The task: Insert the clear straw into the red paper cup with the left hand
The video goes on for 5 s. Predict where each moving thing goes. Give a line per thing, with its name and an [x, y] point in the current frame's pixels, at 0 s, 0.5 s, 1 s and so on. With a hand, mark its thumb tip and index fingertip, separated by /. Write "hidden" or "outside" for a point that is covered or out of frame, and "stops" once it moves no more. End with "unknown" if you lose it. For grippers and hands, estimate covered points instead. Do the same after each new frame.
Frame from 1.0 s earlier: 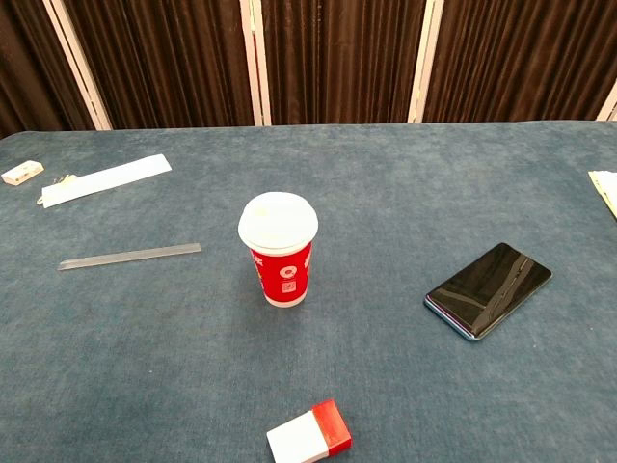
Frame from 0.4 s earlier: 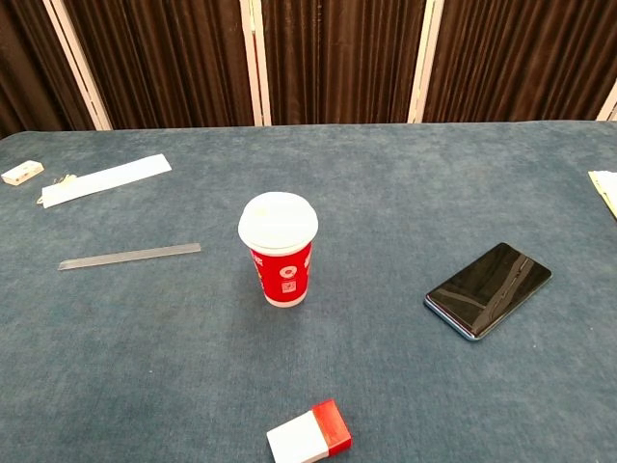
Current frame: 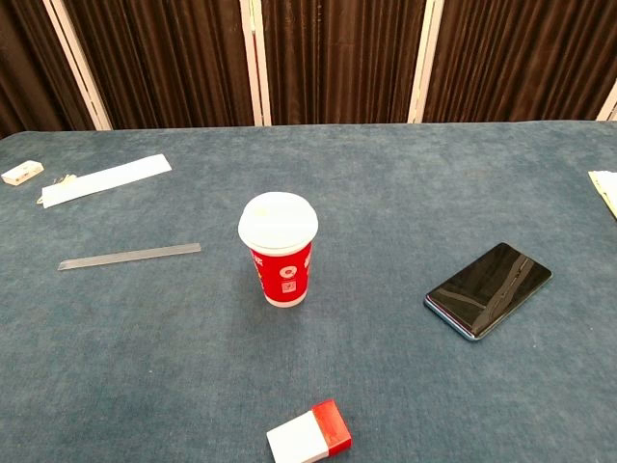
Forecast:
clear plastic straw: [129, 257] [129, 257] [129, 257] [129, 257] [129, 257] [129, 257] [134, 253] [146, 206] [203, 84] [252, 56] [271, 96]
left robot hand: outside outside [50, 209]/[58, 192] [114, 237]/[120, 223] [137, 252]/[143, 239] [149, 260]/[154, 246] [155, 260]/[158, 249] [162, 210]/[166, 200] [213, 78]/[219, 68] [261, 39]/[267, 28] [277, 88]/[283, 77]

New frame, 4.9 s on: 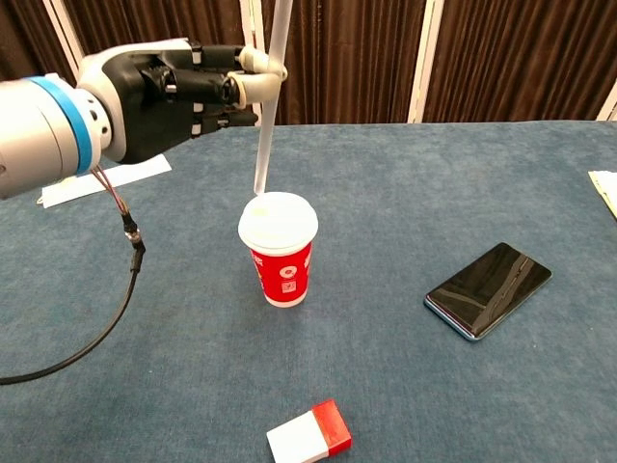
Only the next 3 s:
clear plastic straw: [271, 93] [269, 110] [266, 128] [260, 157] [262, 195] [262, 218] [262, 218]
left robot hand: [278, 85]/[283, 73] [275, 102]/[281, 91] [271, 118]/[278, 107] [266, 143]/[274, 131] [252, 137]/[267, 111] [162, 156]/[189, 93] [39, 190]/[77, 86]

